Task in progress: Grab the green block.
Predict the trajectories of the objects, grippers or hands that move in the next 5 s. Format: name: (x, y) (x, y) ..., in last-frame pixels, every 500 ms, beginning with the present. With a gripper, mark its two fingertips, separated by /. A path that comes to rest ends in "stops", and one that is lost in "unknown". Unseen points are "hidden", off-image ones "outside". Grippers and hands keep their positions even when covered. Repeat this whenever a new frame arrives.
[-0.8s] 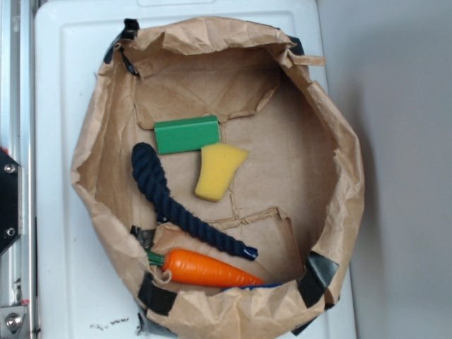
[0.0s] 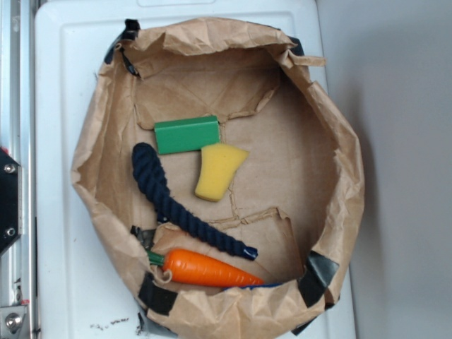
robot's right gripper: outside outside outside outside (169, 164)/(167, 256) (261, 164)/(261, 242) (261, 164)/(262, 242) (217, 139)/(210, 213) (207, 127)/(202, 195) (213, 124)/(211, 190) (174, 107)/(171, 173)

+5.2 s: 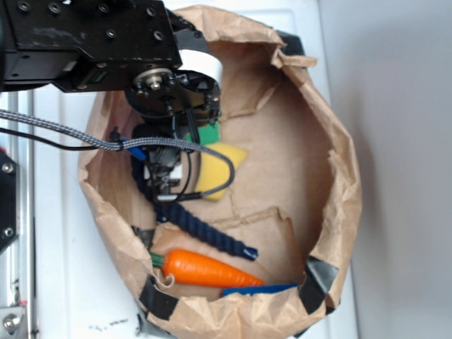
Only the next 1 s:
yellow sponge: (219, 169) (230, 175) (232, 177)
robot's right gripper: (168, 102)/(168, 167) (190, 125)/(196, 184) (193, 143)/(199, 187)

